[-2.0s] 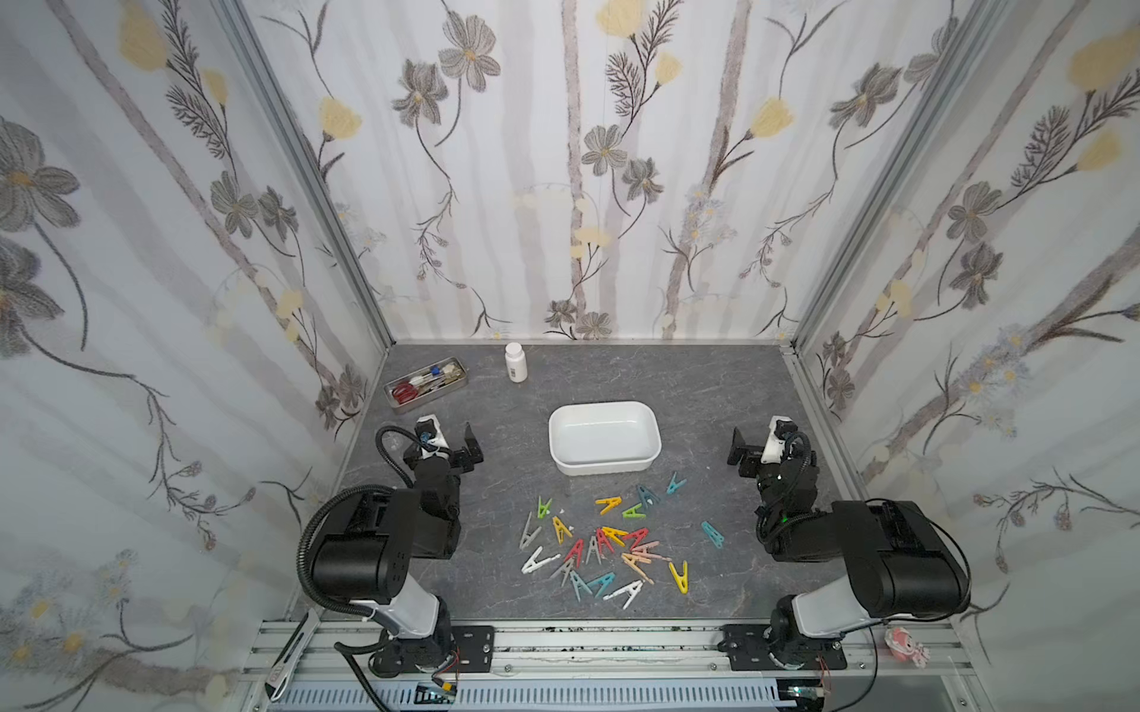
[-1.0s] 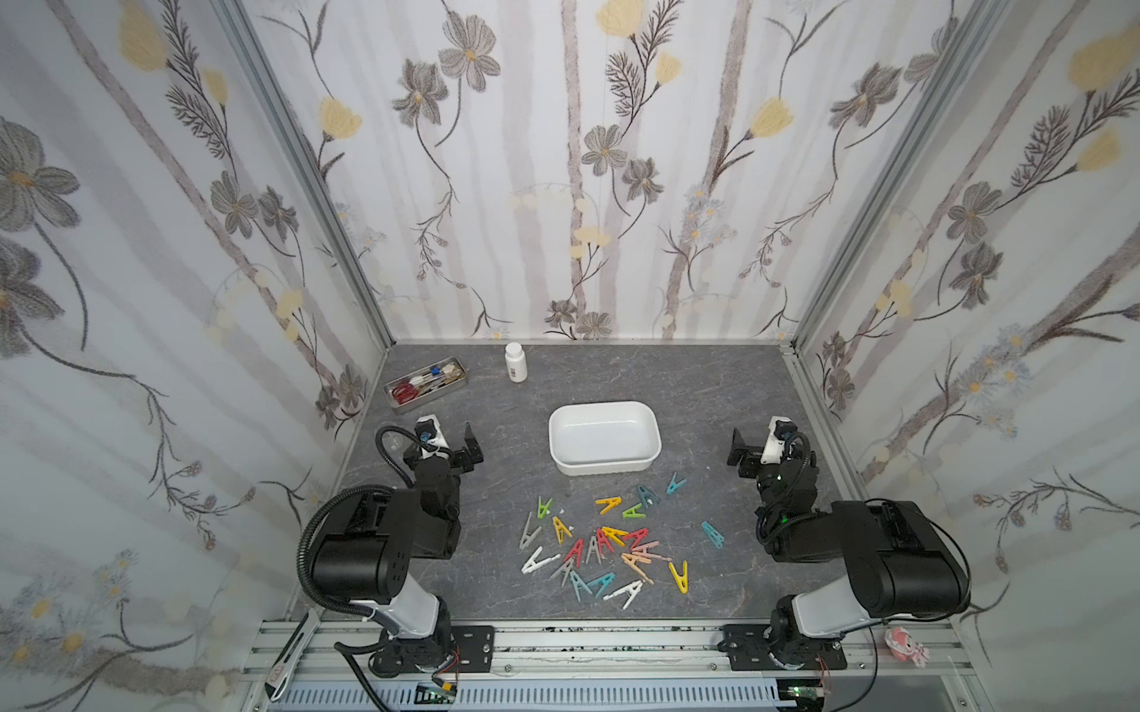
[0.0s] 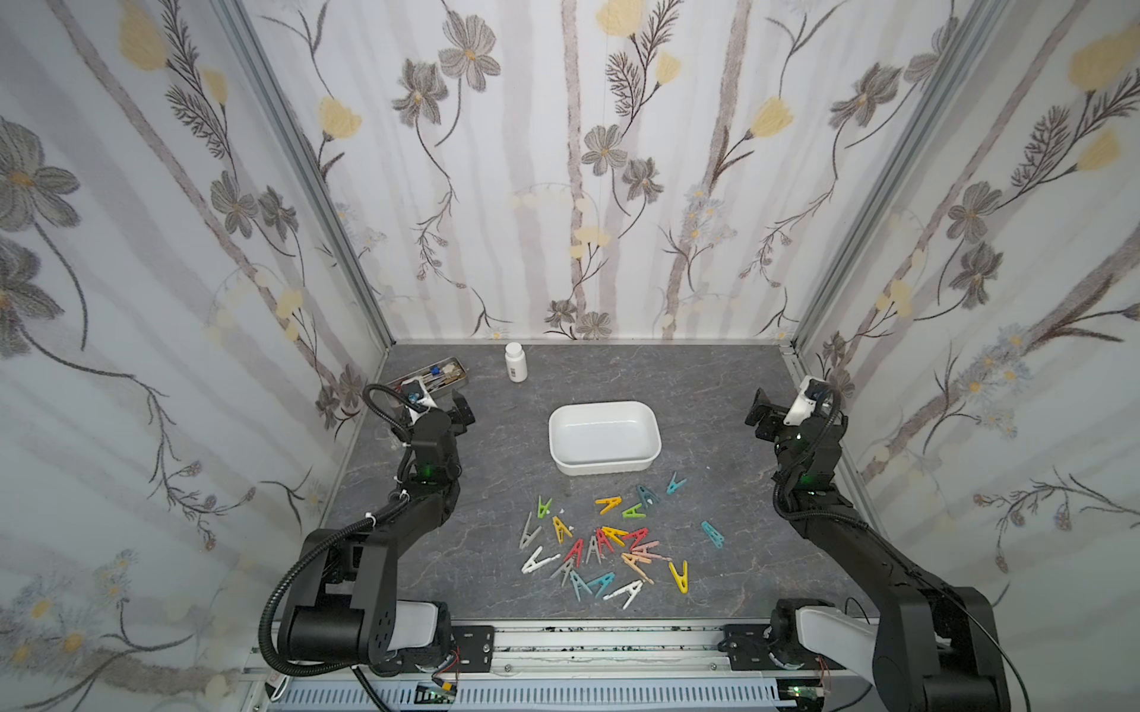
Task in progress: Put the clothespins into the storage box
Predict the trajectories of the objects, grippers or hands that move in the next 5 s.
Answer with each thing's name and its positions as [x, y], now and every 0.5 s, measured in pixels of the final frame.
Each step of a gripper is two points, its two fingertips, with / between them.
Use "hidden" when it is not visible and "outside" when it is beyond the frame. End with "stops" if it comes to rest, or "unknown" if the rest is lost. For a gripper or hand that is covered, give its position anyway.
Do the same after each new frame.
teal clothespin: [712, 534] [712, 534] [712, 534] [712, 534] [711, 535] [710, 535] [709, 534] [708, 534] [704, 530] [689, 507] [672, 481]
left gripper: [429, 397]/[458, 392] [478, 399]/[505, 400] [499, 422]/[524, 426] [517, 425]/[537, 428] [524, 425]/[541, 429] [524, 428]/[541, 430] [523, 429]/[541, 430] [522, 428]/[541, 430] [522, 427]/[541, 429] stops
right gripper: [759, 388]/[786, 395] [719, 442]/[741, 441] [707, 497]/[726, 486] [707, 518]/[724, 506] [704, 528]/[720, 521] [705, 535]/[718, 526] [705, 538]/[717, 528] [703, 538]/[714, 530] [699, 534]/[710, 528] [688, 514]/[695, 506] [673, 488]/[679, 477]

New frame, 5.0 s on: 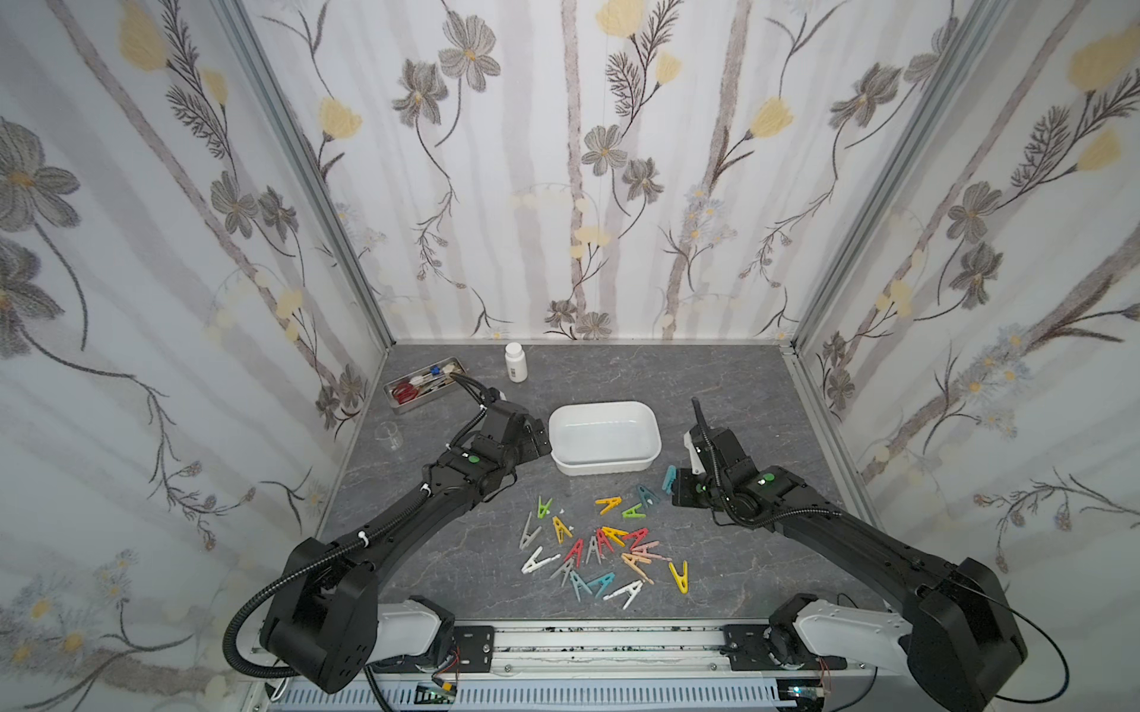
teal clothespin: [672, 481] [638, 435] [618, 416] [607, 420] [604, 437] stops
gray clothespin: [529, 532] [529, 532] [529, 532] [529, 532] [529, 532] [529, 532] [529, 532] [529, 532] [529, 532] [533, 525] [553, 490]
left gripper: [524, 418]/[541, 425] [525, 425]/[543, 440] [523, 438]/[541, 456] [522, 447]/[540, 467] [520, 459]/[538, 478] [517, 487]/[537, 499] [517, 516]/[538, 518] [519, 527]/[540, 525] [521, 529]/[539, 527] [528, 521]/[538, 521] [547, 485]/[557, 485]
right gripper: [673, 488]/[679, 477] [640, 444]/[646, 433] [619, 424]/[625, 413] [607, 425]/[614, 416] [607, 427]/[613, 412] [606, 423]/[614, 408] [604, 435]/[616, 422] [601, 445]/[614, 433] [598, 447]/[611, 434] [601, 449]/[614, 436] [615, 457]/[627, 446]

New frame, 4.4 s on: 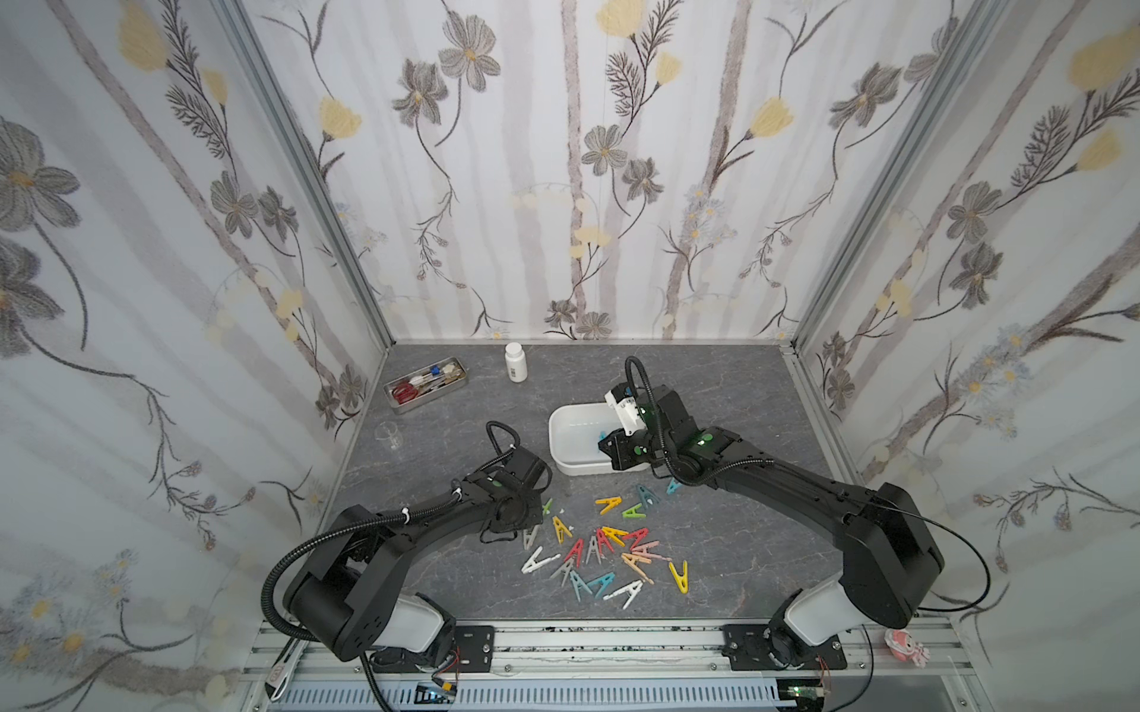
gray clothespin: [529, 532] [549, 497] [568, 461] [586, 433] [594, 437] [589, 441] stops
left gripper: [524, 529]/[534, 529] [543, 492]/[553, 492] [562, 456]/[573, 456] [579, 428]/[590, 428] [588, 430]/[598, 430] [588, 431]/[603, 430] [584, 431]/[604, 430] [577, 438]/[597, 436] [561, 452]/[581, 452] [554, 459]/[574, 459] [553, 459]/[572, 459]
right gripper: [598, 447]/[611, 434] [612, 456]/[624, 444] [625, 465]/[638, 453] [640, 477]/[652, 467] [660, 506]/[672, 496] [668, 518]/[680, 507] [668, 519]/[680, 508] [674, 528]/[684, 516] [684, 557]/[693, 541] [675, 570]/[688, 562] [678, 573]/[688, 567]

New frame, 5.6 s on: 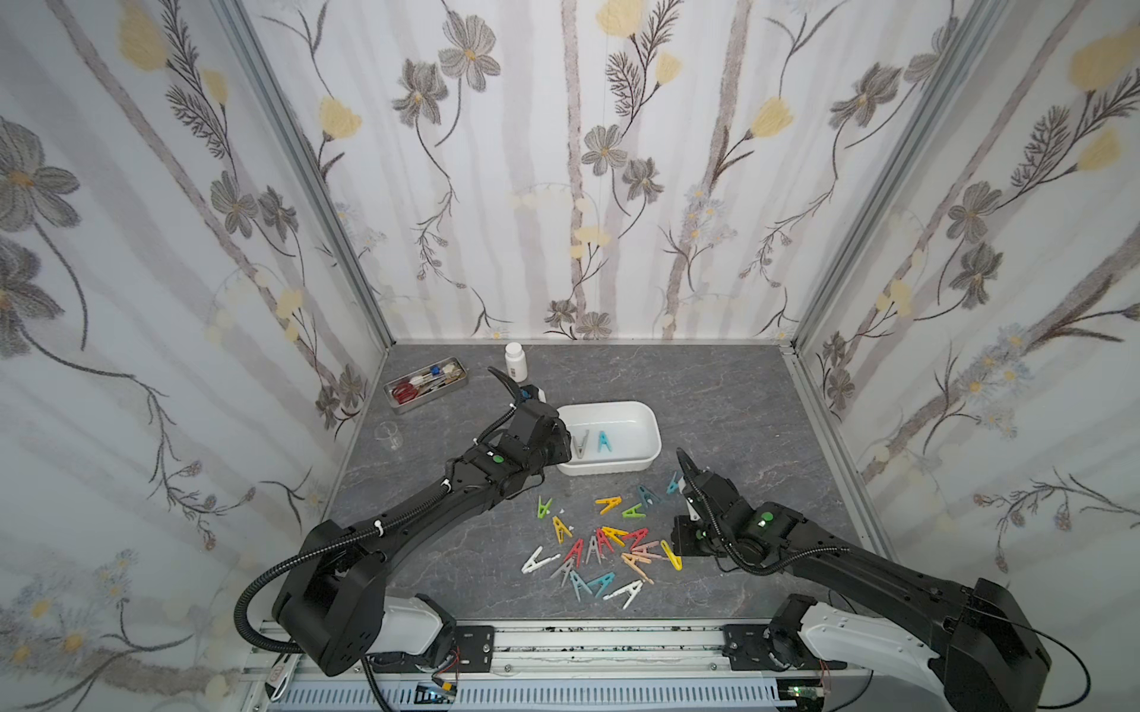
yellow clothespin: [673, 554] [634, 486] [607, 441] [600, 430] [604, 438] stops
white clothespin: [540, 561] [540, 561] [540, 561] [540, 561] [540, 561] [540, 561] [540, 561] [540, 561] [540, 561] [538, 561] [539, 537]
left gripper: [550, 459]/[570, 459] [545, 457]/[565, 457] [532, 470]/[552, 470] [526, 478]/[546, 478] [525, 484]/[545, 482] [525, 491]/[545, 490] [527, 512]/[547, 513] [529, 533]/[549, 536] [531, 554]/[550, 559] [533, 556]/[547, 559] [534, 534]/[546, 535]
right gripper: [672, 548]/[680, 543] [632, 477]/[643, 473] [607, 434]/[616, 430] [598, 423]/[607, 420] [601, 430]/[610, 425] [604, 415]/[615, 408] [604, 422]/[615, 414] [604, 430]/[616, 421] stops

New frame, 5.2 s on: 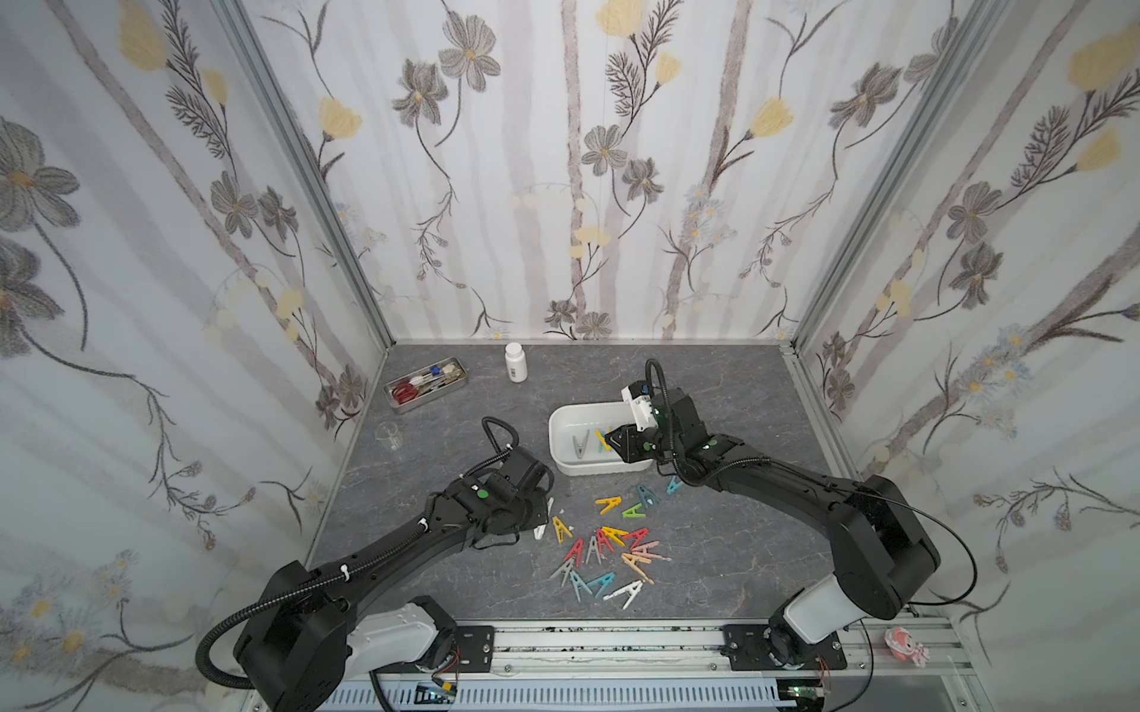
white clothespin: [540, 522] [559, 459] [595, 417] [592, 431] [590, 445] stops
left gripper: [534, 518]/[547, 520] [552, 456]/[563, 457] [588, 415]/[598, 417] [585, 425]/[601, 426] [582, 436]/[604, 436] [578, 435]/[599, 435] [561, 445]/[582, 445] [540, 459]/[560, 458] [523, 470]/[543, 468] stops
right gripper: [606, 438]/[618, 427] [606, 438]/[618, 427] [636, 470]/[648, 459] [642, 480]/[655, 469] [648, 490]/[661, 479] [650, 485]/[662, 476] [656, 482]/[669, 476] [662, 479]/[677, 476] stops

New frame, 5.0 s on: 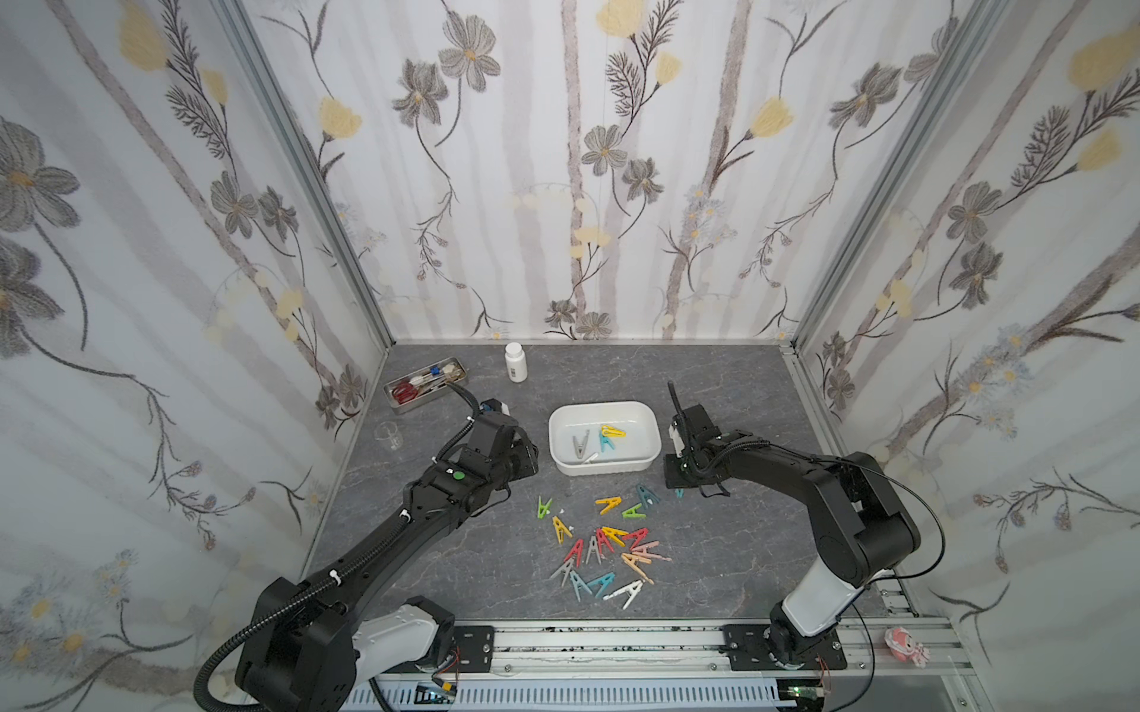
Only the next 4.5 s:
teal clothespin: [677, 484] [672, 475] [655, 452] [618, 445] [581, 438] [568, 439] stops
left gripper: [518, 473]/[538, 472] [522, 480]/[542, 477] [524, 486]/[543, 482] [520, 492]/[540, 490] [517, 498]/[536, 497] [515, 500]/[535, 498] [516, 499]/[536, 497] [523, 500]/[544, 496] [532, 503]/[553, 499] [534, 504]/[554, 500]
right gripper: [670, 484]/[682, 482] [667, 473]/[677, 472] [650, 447]/[661, 447] [614, 439]/[624, 439] [577, 431]/[588, 431] [570, 427]/[583, 427] [570, 425]/[584, 424] [589, 439]/[602, 435] [609, 462]/[622, 455] [609, 463]/[622, 456]

